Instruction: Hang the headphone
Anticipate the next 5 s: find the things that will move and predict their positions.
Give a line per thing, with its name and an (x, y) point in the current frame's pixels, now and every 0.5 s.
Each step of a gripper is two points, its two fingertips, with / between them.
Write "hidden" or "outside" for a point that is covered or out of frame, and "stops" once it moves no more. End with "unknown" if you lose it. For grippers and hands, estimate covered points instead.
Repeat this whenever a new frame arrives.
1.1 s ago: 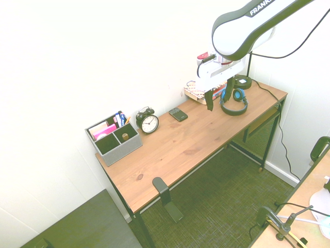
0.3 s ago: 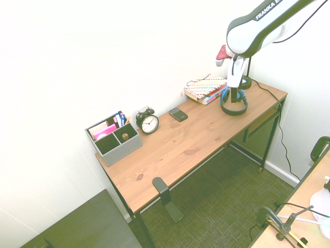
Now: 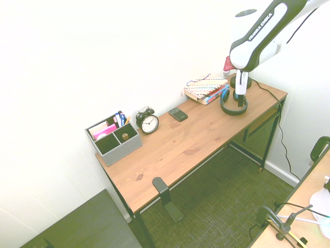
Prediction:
black and blue headphones: (234, 101) (234, 101) (234, 101) (234, 101) (234, 100) (228, 113) (219, 130) (207, 165) (194, 212) (190, 211) (186, 208)
robot gripper: (240, 107)/(238, 96) (235, 113)/(234, 102) (231, 116)/(231, 105) (229, 116)/(230, 108) (230, 114)/(230, 110) (219, 126)/(220, 124) (204, 144)/(206, 142) (188, 177)/(190, 175) (172, 220)/(174, 219) (169, 220)/(172, 218) (163, 219)/(169, 215)

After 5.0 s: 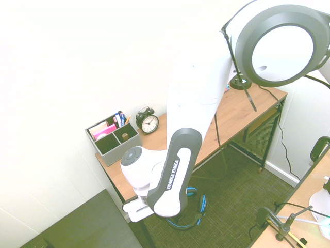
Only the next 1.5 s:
black and blue headphones: (186, 208) (180, 214) (172, 215) (177, 219)
robot gripper: (163, 219)/(169, 215) (156, 215)/(176, 204) (163, 186)/(183, 172) (176, 148)/(195, 132)

